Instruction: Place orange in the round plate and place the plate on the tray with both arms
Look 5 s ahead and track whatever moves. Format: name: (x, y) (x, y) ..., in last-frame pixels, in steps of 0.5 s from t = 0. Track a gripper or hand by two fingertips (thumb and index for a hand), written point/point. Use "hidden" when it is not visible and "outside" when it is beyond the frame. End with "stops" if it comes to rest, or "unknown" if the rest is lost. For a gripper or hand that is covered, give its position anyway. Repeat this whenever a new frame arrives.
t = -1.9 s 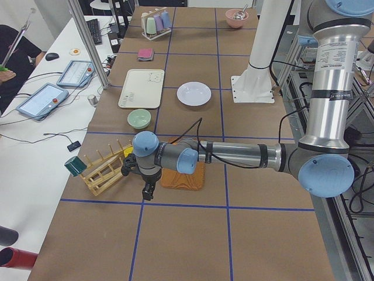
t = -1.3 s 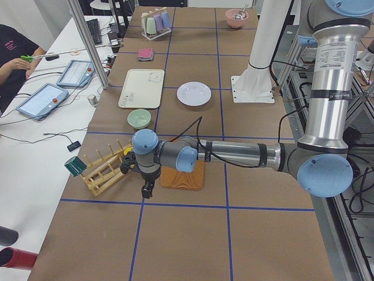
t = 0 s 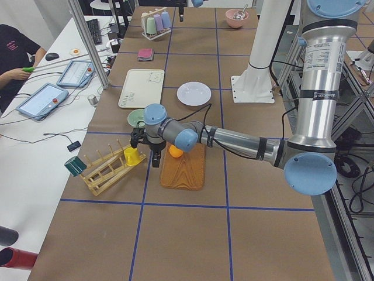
orange: (176, 150) (176, 150) (176, 150) (176, 150) (176, 150) (175, 147) (174, 129) (183, 105) (195, 90) (191, 91) (188, 91)
left gripper: (155, 167)/(157, 163) (164, 158)/(165, 154) (171, 152)/(171, 148) (173, 154)/(173, 149) (175, 156)/(175, 150) (175, 154)/(176, 147) (174, 135)/(175, 129) (184, 111)/(185, 105) (197, 95)/(197, 90) (199, 95)/(199, 90) (200, 95)/(201, 90)
right gripper: (181, 22)/(181, 19) (187, 37)/(187, 34) (191, 48)/(191, 45) (191, 50)/(191, 46) (192, 51)/(192, 48) (193, 53)/(193, 49) (196, 58)/(196, 55) (198, 69)/(199, 65) (199, 77)/(199, 74) (198, 80)/(198, 77) (197, 83)/(198, 79)
human hand on the left: (26, 70)/(31, 74) (11, 63)/(14, 66) (2, 55)/(4, 59) (5, 48)/(10, 52) (9, 41)/(16, 46) (11, 37)/(20, 43) (11, 38)/(19, 43) (12, 40)/(19, 45) (15, 42)/(22, 47) (9, 44)/(13, 48) (5, 46)/(8, 49)
human hand on the right: outside outside (13, 66)/(13, 73) (10, 56)/(9, 62) (7, 46)/(4, 51) (6, 40)/(1, 45) (5, 40)/(1, 46) (5, 42)/(1, 46) (5, 43)/(1, 46) (5, 41)/(4, 46) (4, 39)/(6, 46)

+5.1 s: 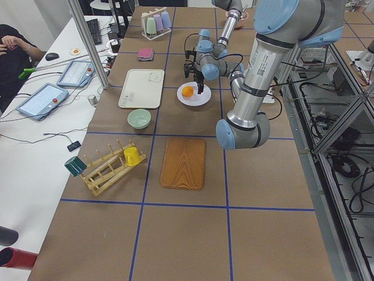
orange: (188, 91) (188, 91) (189, 92) (188, 95) (188, 97) (172, 89) (157, 83) (149, 83) (143, 83) stops
round white plate: (194, 94) (194, 94) (194, 94) (193, 94) (192, 94) (174, 85) (160, 79) (152, 79) (147, 80) stops
left gripper: (199, 94)/(201, 90) (199, 93)/(201, 89) (198, 93)/(199, 89) (196, 93)/(197, 89) (193, 94)/(194, 89) (184, 100)/(185, 95) (178, 105)/(179, 100) (175, 107)/(177, 103) (174, 110)/(175, 105) (174, 110)/(175, 105) (172, 112)/(174, 108)
right gripper: (197, 83)/(198, 80) (197, 85)/(197, 82) (196, 85)/(196, 82) (195, 83)/(195, 81) (194, 82)/(194, 79) (181, 74)/(181, 72) (170, 71)/(169, 68) (164, 71)/(163, 68) (159, 71)/(158, 68) (158, 71)/(156, 68) (158, 67)/(156, 65)
human hand on the left: (5, 46)/(8, 49) (5, 46)/(8, 49) (5, 46)/(9, 49) (4, 46)/(8, 49) (4, 46)/(8, 49) (6, 39)/(12, 44) (8, 36)/(15, 41) (8, 36)/(15, 41) (8, 36)/(14, 41) (7, 37)/(13, 42) (6, 39)/(11, 44)

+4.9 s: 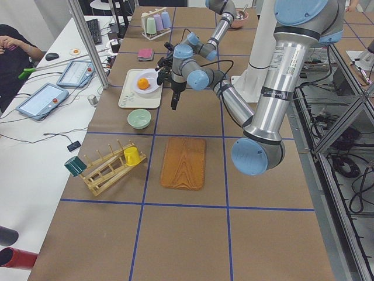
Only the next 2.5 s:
left gripper: (174, 110)/(175, 105) (169, 118)/(171, 113) (164, 126)/(167, 121) (156, 146)/(159, 140) (148, 173)/(152, 167) (142, 197)/(146, 191)
right gripper: (158, 71)/(155, 68) (159, 58)/(158, 55) (159, 46)/(160, 42) (158, 39)/(160, 35) outside outside
human hand on the left: (7, 37)/(12, 42) (5, 43)/(9, 48) (3, 48)/(6, 53) (4, 49)/(6, 55) stops
human hand on the right: (5, 41)/(3, 46) (5, 41)/(3, 47) (4, 40)/(2, 47) (4, 39)/(2, 45) (5, 36)/(3, 42) (5, 33)/(3, 39)

